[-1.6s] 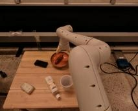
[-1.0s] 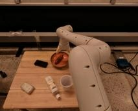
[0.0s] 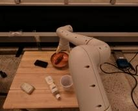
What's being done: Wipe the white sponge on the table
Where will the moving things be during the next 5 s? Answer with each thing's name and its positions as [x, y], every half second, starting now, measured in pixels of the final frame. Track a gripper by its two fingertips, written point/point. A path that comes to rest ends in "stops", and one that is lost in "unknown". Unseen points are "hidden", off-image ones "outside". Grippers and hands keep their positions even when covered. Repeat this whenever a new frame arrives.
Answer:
robot's right gripper: [57, 53]/[70, 54] [57, 53]/[70, 54] [57, 53]/[69, 53] [51, 58]/[65, 56] [41, 70]/[55, 64] [32, 84]/[45, 72] [32, 85]/[45, 72] [28, 88]/[39, 75] [21, 94]/[32, 80] [21, 97]/[32, 83] [23, 97]/[33, 83]

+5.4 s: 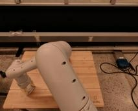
white sponge: [28, 88] [30, 87] [37, 84] [37, 85] [32, 86] [29, 83] hidden hidden [38, 82] [31, 85] hidden
robot's right gripper: [25, 95]/[32, 86] [30, 89]/[31, 88] [38, 85]/[39, 84] [41, 87]/[41, 86] [33, 87]/[33, 86] [30, 83]/[31, 82] [36, 78]/[36, 77] [42, 79]/[43, 78] [40, 85]/[40, 84] [31, 87]/[31, 86] [28, 85]/[29, 83]

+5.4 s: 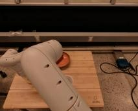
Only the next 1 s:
white sponge: hidden [37, 81] [39, 84]
robot's right gripper: [30, 83]/[35, 76] [33, 87]/[42, 74] [30, 92]/[39, 78]

